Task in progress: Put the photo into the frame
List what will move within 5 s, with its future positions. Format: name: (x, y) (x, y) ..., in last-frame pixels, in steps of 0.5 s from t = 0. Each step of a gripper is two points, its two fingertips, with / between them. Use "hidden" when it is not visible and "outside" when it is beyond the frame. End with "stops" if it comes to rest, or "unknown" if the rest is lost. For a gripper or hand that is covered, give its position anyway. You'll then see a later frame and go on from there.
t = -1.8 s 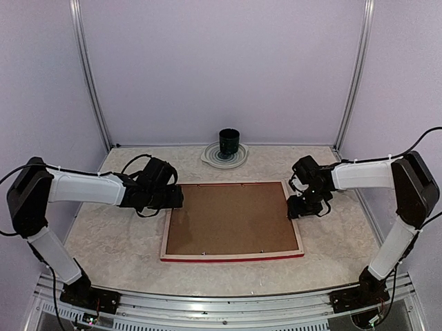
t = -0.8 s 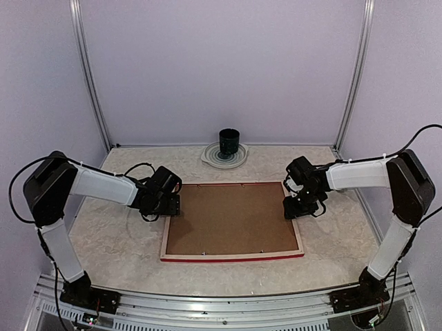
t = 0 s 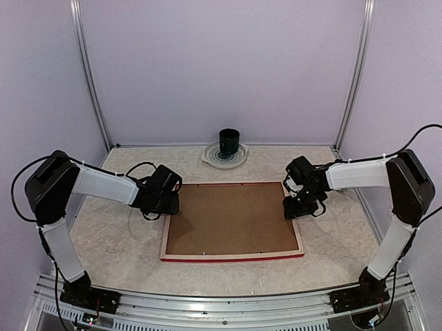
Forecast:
robot's left gripper: (165, 205)/(175, 205) (168, 206)/(175, 206) (168, 205)/(175, 206) (167, 205)/(174, 205) (166, 205)/(173, 205) (154, 191)/(176, 189) (182, 191)/(208, 202) (235, 230)/(245, 258) (245, 244)/(248, 266) (241, 254)/(242, 265) (243, 255)/(243, 260)
robot's right gripper: (285, 217)/(297, 214) (285, 217)/(297, 214) (287, 217)/(295, 214) (288, 217)/(294, 215) (288, 216)/(294, 215) (283, 215)/(300, 210) (291, 200)/(312, 199) (293, 202)/(311, 203) (295, 200)/(312, 201) (301, 192)/(317, 194) (302, 190)/(319, 193)

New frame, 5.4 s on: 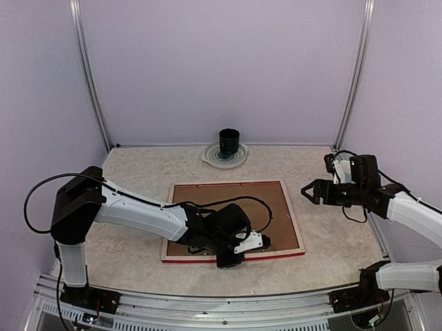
red picture frame with cat photo: (230, 217) (224, 214) (223, 212) (222, 211) (223, 210) (224, 208) (226, 208) (227, 208) (227, 206) (227, 207) (224, 199)
robot's left gripper: (242, 255)/(242, 259) (238, 250)/(239, 255) (239, 244)/(240, 249) (240, 243)/(241, 248) (240, 242)/(240, 246) (244, 223)/(249, 245) (240, 227)/(246, 255) (233, 230)/(235, 249) (232, 235)/(233, 241) (232, 235)/(233, 241) (234, 215)/(235, 222)
robot's right gripper: (302, 191)/(318, 193) (298, 203)/(311, 209) (296, 222)/(305, 232) (294, 226)/(297, 237) (295, 229)/(296, 234) (299, 225)/(298, 229) (301, 225)/(301, 229) (302, 225)/(301, 229) (302, 224)/(301, 229) (303, 214)/(303, 233) (306, 182)/(313, 197)

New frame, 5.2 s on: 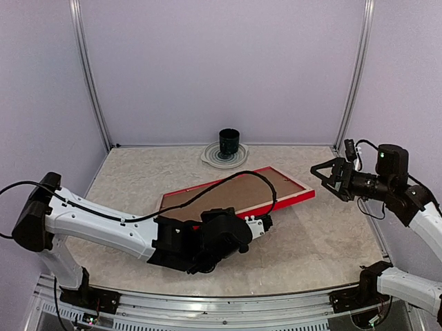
red picture frame with cat photo: (223, 196) (217, 176) (207, 164) (196, 161) (188, 166) (190, 182) (198, 198) (202, 206) (207, 212) (211, 215) (217, 216)
robot's left gripper: (232, 210)/(233, 216) (222, 176)/(226, 182) (203, 149)/(210, 154) (175, 128)/(181, 129) (151, 131)/(156, 129) (147, 152)/(151, 149) (150, 170)/(153, 167) (153, 182)/(156, 178) (157, 188)/(159, 184) (161, 191)/(163, 187) (166, 194)/(168, 190)
robot's right gripper: (312, 169)/(322, 182) (325, 159)/(342, 170) (321, 168)/(339, 179) (314, 174)/(330, 186) (310, 178)/(325, 189) (307, 180)/(321, 192) (306, 184)/(320, 196) (305, 186)/(318, 198) (304, 188)/(317, 201) (302, 193)/(315, 205) (299, 200)/(312, 212)

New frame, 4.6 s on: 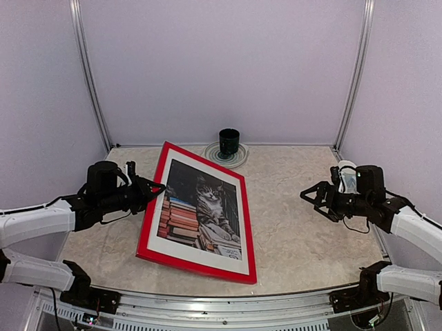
red picture frame with cat photo: (212, 215) (218, 216) (224, 216) (231, 216) (228, 219) stops
robot's left gripper: (161, 191)/(164, 187) (168, 194)/(170, 190) (175, 198)/(177, 194) (181, 199)/(183, 196) (178, 217)/(184, 212) (176, 221)/(185, 215) (178, 218)/(192, 210) (171, 218)/(190, 209) (150, 203)/(174, 196) (108, 183)/(131, 173) (95, 179)/(119, 171)
robot's right gripper: (302, 194)/(315, 207) (299, 200)/(311, 213) (292, 204)/(306, 216) (276, 217)/(290, 227) (267, 216)/(283, 225) (266, 217)/(281, 227) (266, 216)/(282, 226) (267, 216)/(283, 225) (280, 207)/(301, 210) (314, 191)/(337, 193) (323, 178)/(346, 180)

